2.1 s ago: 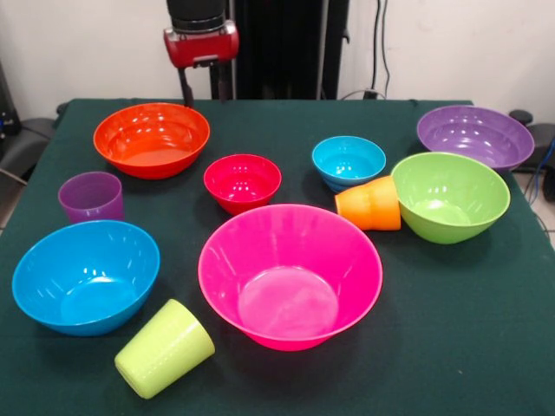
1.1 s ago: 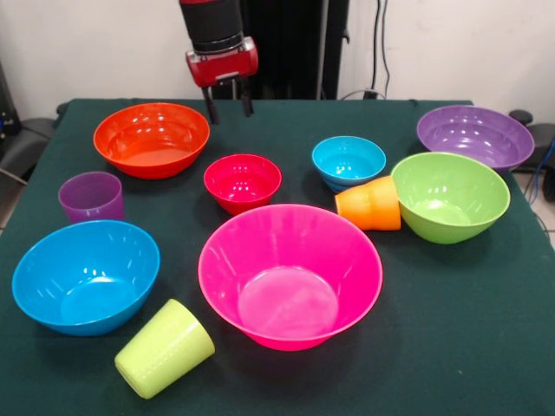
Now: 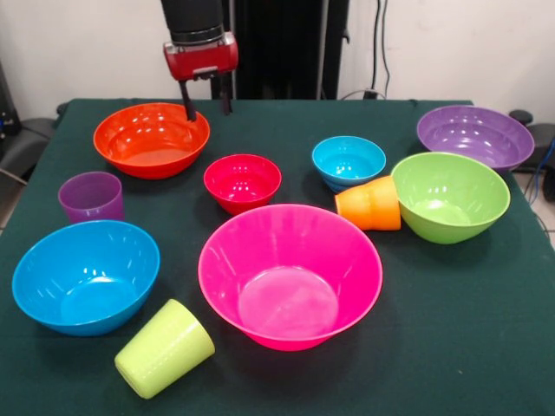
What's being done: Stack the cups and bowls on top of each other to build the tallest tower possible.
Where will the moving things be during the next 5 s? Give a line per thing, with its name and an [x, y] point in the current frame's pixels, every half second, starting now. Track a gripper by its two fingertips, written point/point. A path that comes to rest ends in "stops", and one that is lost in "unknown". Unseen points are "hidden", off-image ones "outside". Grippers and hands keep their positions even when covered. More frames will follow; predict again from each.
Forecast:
gripper: [226, 113]/[200, 118] [215, 111]/[189, 116] [210, 119]/[184, 123] [211, 132]/[185, 136] [223, 143]/[197, 148] [236, 148]/[212, 154] [229, 146]/[204, 153] [198, 143]/[177, 146] [182, 141]/[182, 141] [188, 143]/[188, 143] [191, 140]/[182, 142]

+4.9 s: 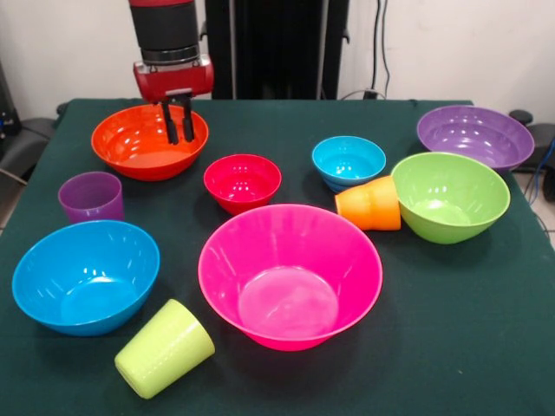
orange bowl: [150, 142] [150, 142] [150, 142] [150, 142] [150, 142] [150, 142] [150, 142] [158, 131] [177, 111] [184, 107] [182, 107]
gripper: [189, 141]/[185, 142] [199, 135]/[171, 140] [198, 130]/[171, 134] [207, 119]/[181, 123] [212, 111]/[187, 116] [212, 110]/[187, 115] [214, 111]/[191, 116] [228, 118]/[207, 125] [235, 128]/[214, 136] [222, 134]/[222, 134] [222, 134]/[222, 134]

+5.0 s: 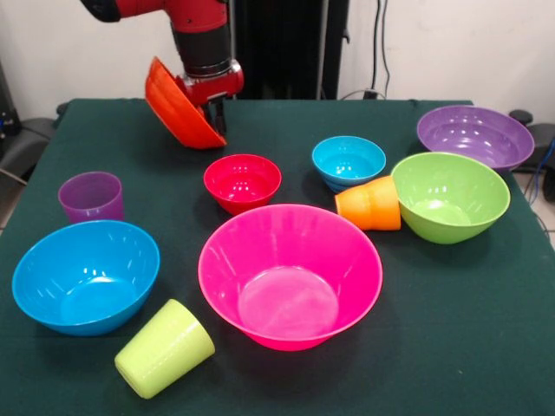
orange bowl: [182, 107] [173, 113] [161, 127] [153, 139] stops
gripper: [222, 134]/[222, 134] [214, 133]/[214, 133] [204, 120]/[204, 120] [194, 98]/[194, 98] [190, 85]/[190, 85] [189, 82]/[189, 82] [190, 82]/[190, 82] [195, 83]/[188, 83] [204, 82]/[179, 84] [209, 83]/[184, 86] [222, 89]/[199, 93]

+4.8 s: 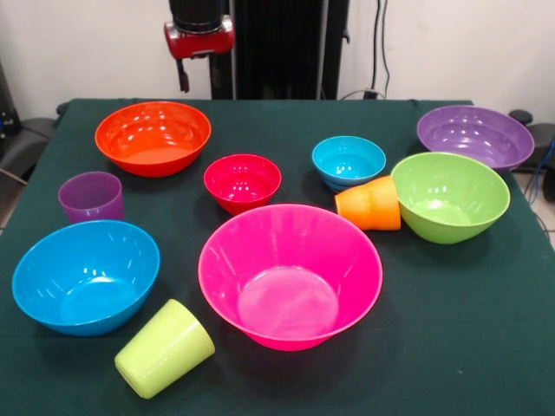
gripper: [216, 86]/[193, 90] [226, 93]/[203, 98] [221, 88]/[202, 93] [206, 83]/[185, 86] [195, 84]/[174, 86] [188, 83]/[166, 85] [190, 89]/[169, 92] [194, 94]/[173, 97] [195, 99]/[174, 102] [197, 104]/[177, 108] [201, 105]/[181, 110]

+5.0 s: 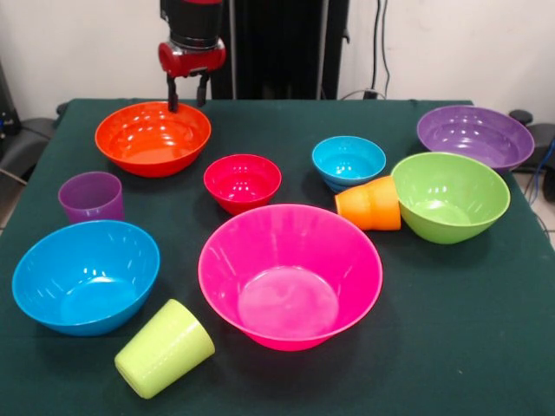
orange bowl: [153, 139] [154, 138] [158, 136] [145, 134] [142, 134] [131, 136] [121, 136] [120, 127] [120, 120] [123, 116] [131, 110]
gripper: [201, 105]/[181, 110] [199, 107]/[179, 112] [196, 108]/[177, 113] [182, 110]/[181, 110] [182, 111]/[181, 111] [178, 112]/[178, 112] [172, 112]/[172, 112] [172, 107]/[172, 107] [174, 100]/[174, 100] [176, 97]/[176, 97] [185, 93]/[185, 93]

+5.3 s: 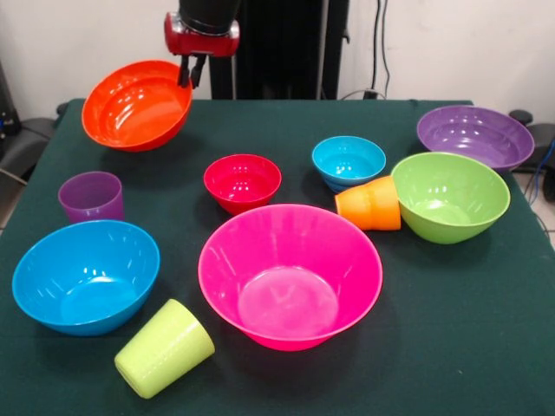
orange bowl: [137, 106] [147, 110] [174, 127] [189, 124] [202, 114] [203, 105] [209, 90] [211, 58] [212, 31] [223, 40] [240, 60]
gripper: [191, 88]/[191, 88] [201, 89]/[201, 89] [226, 103]/[226, 103] [242, 105]/[242, 105] [253, 91]/[253, 91] [255, 83]/[255, 83] [263, 67]/[263, 67] [270, 33]/[270, 33] outside [287, 7]/[287, 7] [312, 35]/[312, 35]

